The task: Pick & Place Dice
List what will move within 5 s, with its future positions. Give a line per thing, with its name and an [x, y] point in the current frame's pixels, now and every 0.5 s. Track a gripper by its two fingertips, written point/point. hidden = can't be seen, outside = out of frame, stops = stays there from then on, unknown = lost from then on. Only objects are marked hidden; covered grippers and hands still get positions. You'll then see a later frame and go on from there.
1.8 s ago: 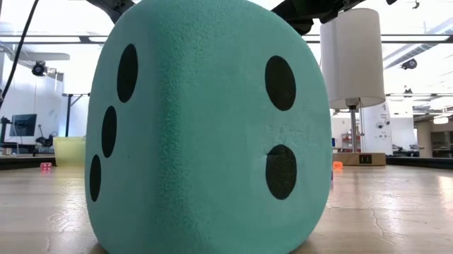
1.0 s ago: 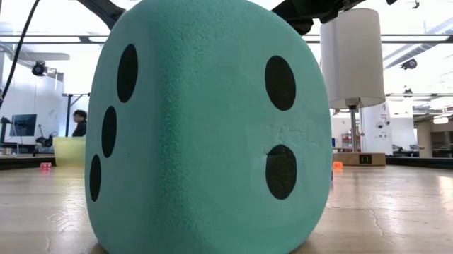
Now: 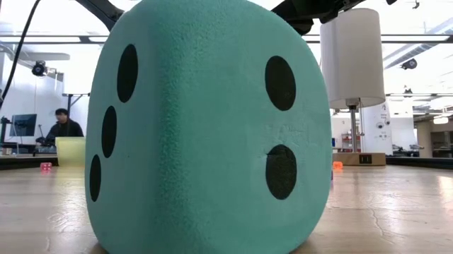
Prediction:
robot's left gripper: [142, 129]/[170, 127] [140, 131]/[168, 130] [140, 125]/[167, 126] [140, 123]/[167, 124] [143, 122]/[169, 123] [138, 114]/[164, 116] [128, 124]/[154, 128] [128, 130]/[154, 134] [126, 132]/[152, 135] [127, 112]/[154, 114] [130, 95]/[156, 91]

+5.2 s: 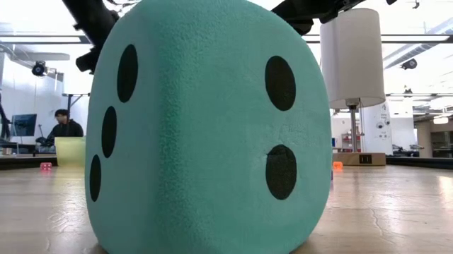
large teal foam die: [207, 128] [207, 128] [207, 128] [207, 128] [207, 128] [207, 128] [207, 128] [203, 130] [185, 135] [140, 142] [125, 143]
robot's left gripper: [130, 93]/[154, 85] [111, 101]/[126, 88] [129, 80]/[133, 54] [128, 51]/[106, 7] [128, 49]/[106, 4] [126, 53]/[105, 10] stops
robot's right gripper: [270, 17]/[268, 19] [270, 17]/[268, 19] [270, 17]/[268, 19] [277, 19]/[275, 22] [311, 20]/[306, 24] outside outside outside [254, 36]/[242, 41] [199, 90]/[195, 91] [190, 90]/[187, 91]

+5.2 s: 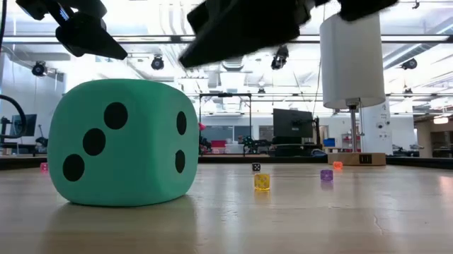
large teal foam die: [123, 143] [123, 143] [123, 143] [123, 143] [123, 143] [119, 144] [108, 146] stops
robot's right gripper: [193, 56]/[189, 57] outside [277, 45]/[266, 47] [260, 61]/[250, 63] [213, 73]/[205, 74] [151, 98]/[149, 97] [141, 109]/[140, 108] [143, 105]/[143, 104] [131, 70]/[130, 70] [114, 110]/[114, 109] [122, 113]/[122, 112]

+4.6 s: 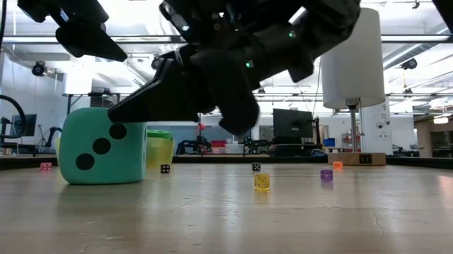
robot's left gripper: [126, 57]/[106, 19] [126, 58]/[106, 20] [126, 58]/[106, 20] [126, 58]/[108, 22] [126, 58]/[108, 22] [126, 58]/[108, 23] [127, 57]/[104, 25] [110, 47]/[70, 23] [100, 62]/[90, 22] [102, 74]/[107, 38] [109, 72]/[118, 46]
robot's right gripper: [115, 110]/[115, 108] [123, 114]/[124, 113] [123, 104]/[123, 103] [165, 16]/[163, 17] outside outside outside outside stops

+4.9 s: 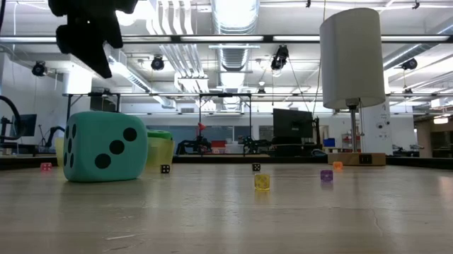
robot's left gripper: [110, 77]/[120, 48] [114, 72]/[126, 51] [114, 82]/[129, 67] [100, 109]/[116, 95] [102, 118]/[119, 104] [105, 121]/[121, 112] [107, 117]/[118, 107] [109, 117]/[118, 108] [106, 125]/[113, 117] [104, 122]/[109, 114] [103, 118]/[110, 110]

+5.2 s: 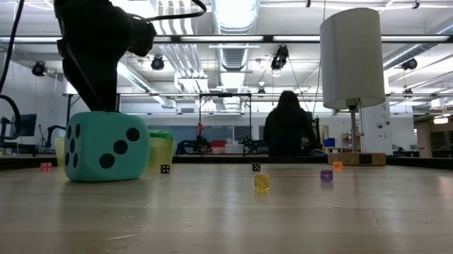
large teal foam die: [107, 147] [107, 146] [107, 145] [105, 146] [105, 145] [108, 146] [109, 146] [110, 147] [110, 147] [112, 144] [115, 139]
robot's left gripper: [104, 118]/[113, 110] [107, 119]/[120, 110] [107, 123]/[120, 117] [103, 121]/[116, 115] [102, 125]/[117, 120] [103, 127]/[120, 119] [105, 132]/[124, 125] [107, 131]/[123, 125] [108, 130]/[125, 125] [109, 130]/[125, 124] [113, 115]/[132, 104]

